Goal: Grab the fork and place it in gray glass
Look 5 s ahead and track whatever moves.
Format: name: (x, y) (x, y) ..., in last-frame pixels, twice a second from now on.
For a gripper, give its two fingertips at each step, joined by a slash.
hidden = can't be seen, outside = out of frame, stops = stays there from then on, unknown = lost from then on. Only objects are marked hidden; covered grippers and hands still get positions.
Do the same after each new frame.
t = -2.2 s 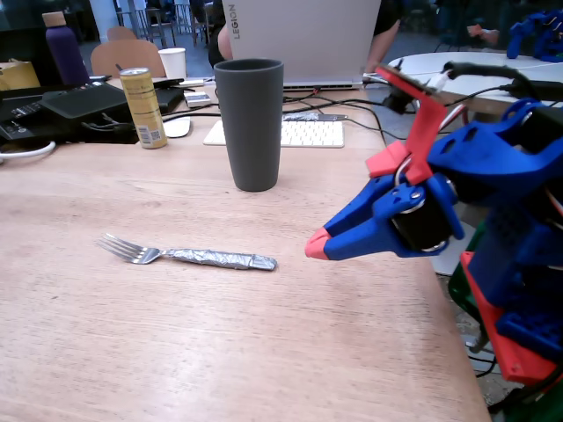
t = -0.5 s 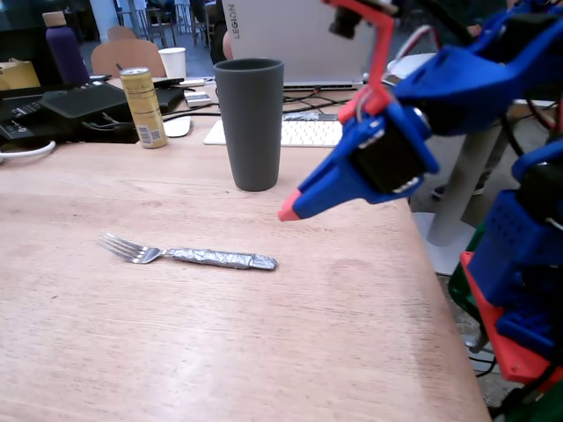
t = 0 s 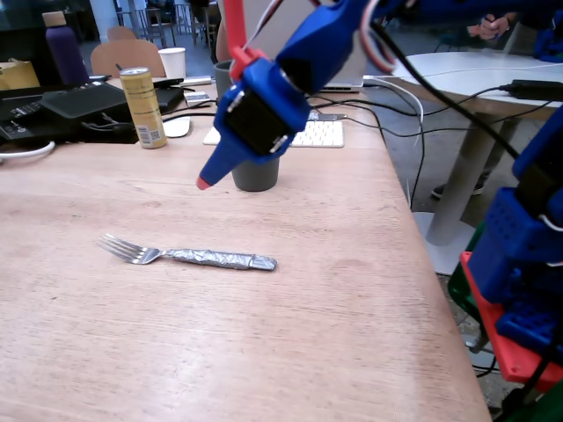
silver fork with taped handle: (190, 255) (190, 255) (190, 255) (190, 255) (190, 255) (190, 255) (190, 255) (190, 255) (190, 255) (186, 244) (182, 229)
gripper: (200, 187)/(200, 187) (226, 225)/(226, 225) (182, 232)/(182, 232) (183, 232)/(183, 232) (212, 225)/(224, 206) (210, 244)/(222, 224) (220, 253)/(233, 230) (228, 261)/(240, 237) (242, 269)/(253, 245) (243, 268)/(246, 260) (230, 244)/(234, 237)

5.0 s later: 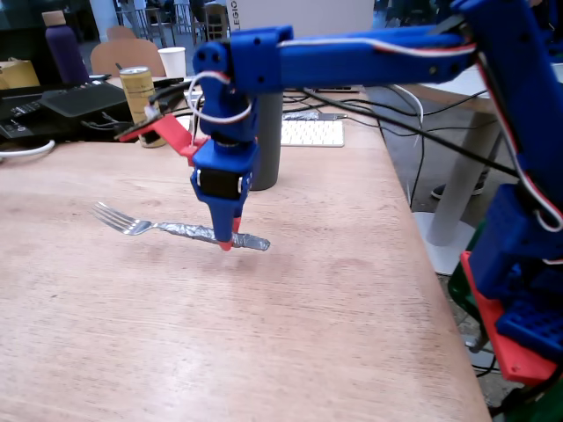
silver fork with taped handle: (182, 229) (125, 113) (155, 76) (186, 40) (216, 4) (219, 12) (222, 21) (226, 39) (231, 72) (236, 105) (236, 105)
gripper: (230, 244)/(234, 237) (195, 151)/(200, 145) (174, 26)/(180, 20) outside (215, 22)/(222, 18) (226, 43)/(233, 39) (242, 56)/(248, 53) (241, 54)/(260, 45) (236, 23)/(257, 15) (225, 18)/(245, 11) (280, 136)/(291, 122)

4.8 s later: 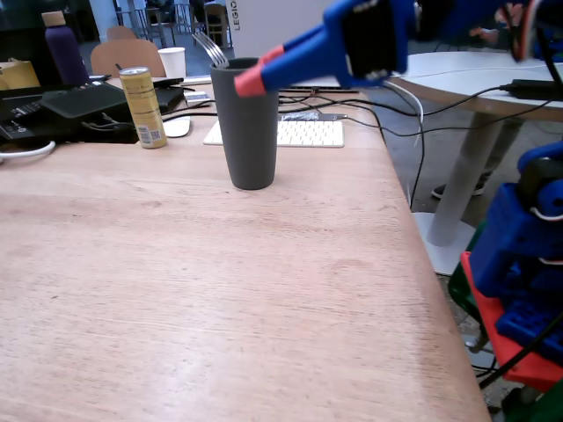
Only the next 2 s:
gripper: (255, 77)/(269, 64) (292, 201)/(300, 182) (304, 223)/(304, 223) (309, 228)/(309, 228) (309, 228)/(309, 228)

